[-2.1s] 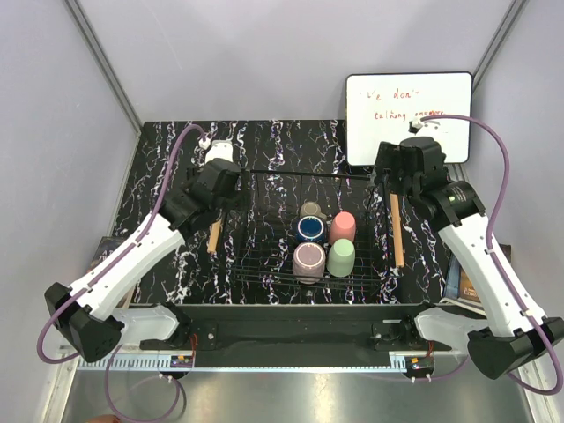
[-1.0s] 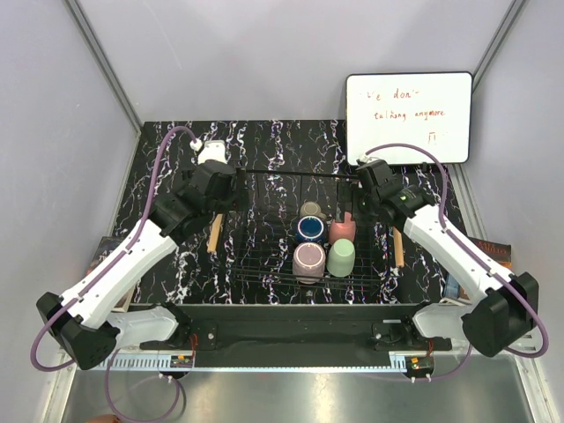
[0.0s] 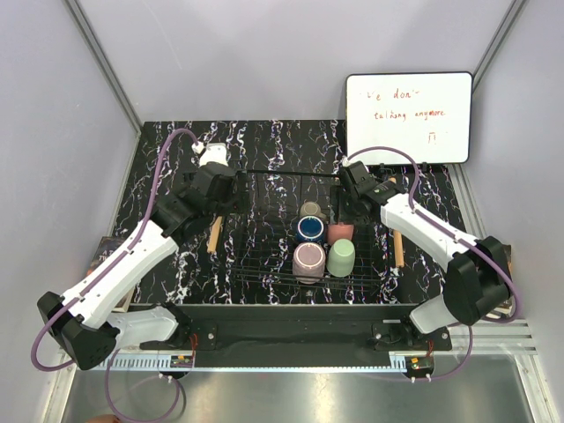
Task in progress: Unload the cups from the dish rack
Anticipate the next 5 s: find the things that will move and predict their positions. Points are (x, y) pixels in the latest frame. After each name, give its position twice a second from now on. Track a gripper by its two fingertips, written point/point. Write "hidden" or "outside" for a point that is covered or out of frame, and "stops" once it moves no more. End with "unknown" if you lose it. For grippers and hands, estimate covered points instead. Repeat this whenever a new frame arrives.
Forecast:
salmon pink cup: (340, 228) (343, 228) (326, 176) (308, 163) (295, 162) (286, 169) (281, 171) (240, 181) (186, 196) (173, 208) (177, 208)
robot's left gripper: (211, 199)/(244, 198) (211, 200)/(245, 199) (218, 191)/(251, 188) (232, 169)/(253, 159) (270, 172)/(282, 168) (284, 171)/(291, 170) (290, 170)/(291, 170) (241, 164)/(242, 164) (174, 182)/(176, 182) (185, 207)/(186, 207) (189, 207)/(191, 207)
robot's right gripper: (333, 221)/(353, 221) (336, 219)/(357, 219) (325, 166)/(346, 167) (309, 151)/(316, 160) (308, 148)/(308, 157) (294, 157)/(295, 167) (292, 155)/(294, 167) (312, 143)/(332, 151) (337, 160)/(367, 168) (342, 175)/(373, 183) (341, 178)/(371, 185)

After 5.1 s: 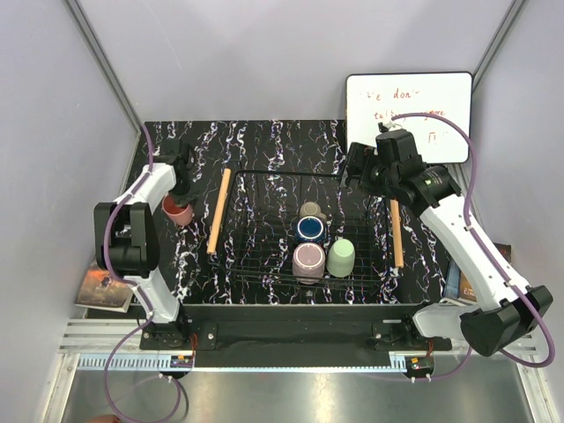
dark blue mug: (310, 231) (310, 231) (310, 231) (310, 231) (310, 231) (311, 231) (312, 231) (312, 230) (313, 202) (305, 174) (290, 172)
robot's left gripper: (190, 207)/(191, 206) (182, 208)/(196, 200) (171, 184)/(193, 170) (202, 186)/(232, 177) (212, 199)/(242, 192) (211, 203)/(242, 197) (212, 207)/(242, 200) (212, 207)/(242, 201) (220, 201)/(249, 194) (243, 185)/(263, 180) (271, 176)/(284, 174)
robot's right gripper: (339, 179)/(369, 186) (337, 180)/(367, 187) (335, 183)/(365, 188) (326, 212)/(357, 213) (295, 226)/(325, 221) (297, 229)/(326, 223) (297, 232)/(323, 227) (301, 230)/(328, 225) (298, 188)/(326, 186) (304, 159)/(312, 173) (301, 158)/(300, 172)

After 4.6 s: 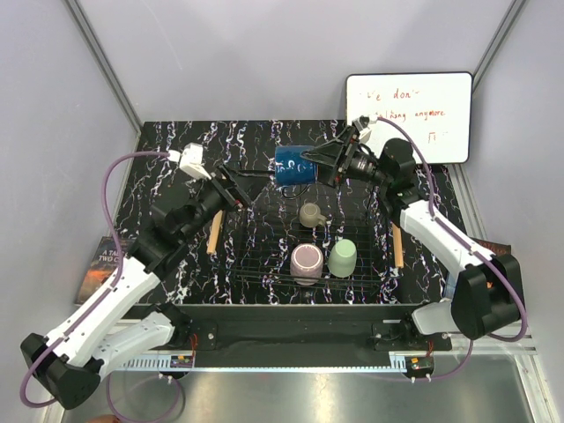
dark blue mug: (295, 167) (288, 174) (283, 179) (284, 177) (265, 188) hidden (203, 145) (214, 149) (227, 156) (225, 166) (224, 166)
robot's left gripper: (252, 181)/(269, 178) (276, 174)/(288, 172) (295, 178)/(297, 177) (294, 174)/(296, 174) (274, 185)/(276, 185) (242, 146)/(245, 146) (214, 136)/(217, 135) (226, 136)/(228, 135) (236, 152)/(238, 152) (235, 165)/(237, 165) (233, 166)/(236, 166)
robot's right gripper: (301, 155)/(304, 169) (299, 161)/(298, 174) (287, 166)/(286, 180) (287, 162)/(286, 177) (286, 165)/(293, 178) (310, 155)/(331, 165) (319, 171)/(344, 182) (320, 181)/(346, 191) (321, 188)/(348, 198) stops

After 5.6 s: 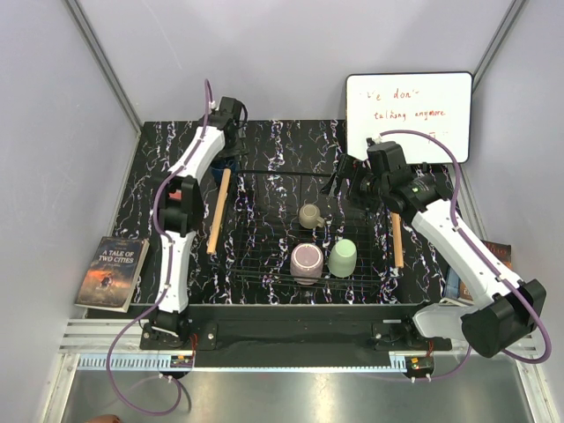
small beige mug: (311, 216) (311, 216) (311, 216) (311, 216) (311, 216) (310, 215) (307, 215) (306, 203) (299, 178) (302, 164) (305, 165)
robot's left gripper: (222, 159)/(240, 155) (202, 124)/(225, 116) (227, 164)/(256, 161) (215, 175)/(247, 171) (219, 194)/(253, 188) (216, 196)/(250, 190) (216, 198)/(250, 193) (217, 199)/(250, 195) (227, 193)/(260, 188) (242, 181)/(266, 181) (275, 178)/(288, 181)
robot's right gripper: (322, 192)/(349, 202) (325, 192)/(353, 200) (323, 205)/(352, 206) (303, 207)/(332, 205) (302, 212)/(329, 209) (298, 209)/(323, 206) (297, 218)/(317, 216) (299, 216)/(319, 215) (288, 177)/(310, 177) (303, 162)/(309, 173) (302, 158)/(301, 168)

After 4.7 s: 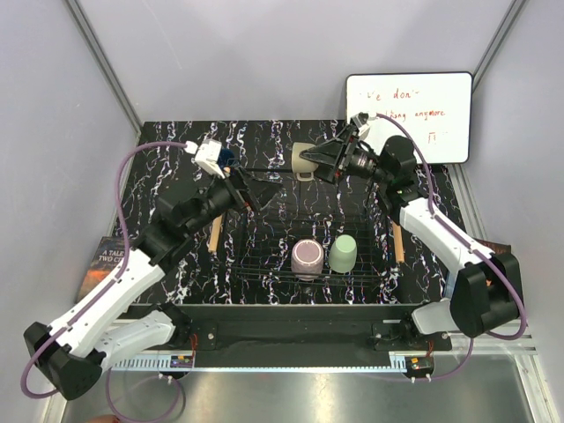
small beige mug: (305, 160) (305, 169) (297, 173) (292, 175) (291, 174) hidden hidden (147, 204) (148, 208) (146, 214) (150, 218)
robot's left gripper: (264, 182)/(282, 184) (281, 174)/(292, 178) (297, 175)/(306, 179) (304, 178)/(305, 178) (293, 180)/(295, 181) (237, 167)/(239, 167) (166, 188)/(167, 187) (153, 200)/(154, 199) (155, 199)/(156, 198) (153, 209)/(154, 208) (158, 215)/(159, 214)
robot's right gripper: (301, 154)/(302, 165) (302, 164)/(300, 174) (295, 170)/(293, 179) (291, 171)/(289, 181) (287, 169)/(290, 181) (308, 163)/(331, 174) (320, 177)/(346, 188) (319, 182)/(345, 193) (321, 193)/(347, 204) stops

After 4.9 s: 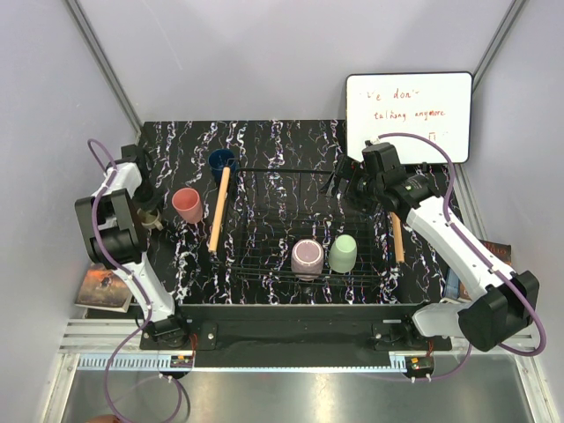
mauve mug: (308, 258) (308, 258) (308, 258) (308, 258) (308, 258) (308, 258) (307, 258) (303, 258) (303, 258) (301, 248) (300, 223)
robot's left gripper: (158, 214)/(159, 213) (159, 218)/(162, 215) (150, 216)/(162, 203) (162, 183)/(176, 168) (195, 184)/(214, 173) (205, 204)/(226, 196) (207, 205)/(229, 197) stops
robot's right gripper: (321, 192)/(347, 204) (321, 194)/(347, 205) (321, 195)/(347, 206) (321, 206)/(348, 213) (313, 224)/(341, 225) (296, 238)/(325, 233) (294, 258)/(322, 250) (289, 258)/(317, 251) (289, 259)/(317, 252) (285, 243)/(313, 235) (283, 222)/(312, 216)

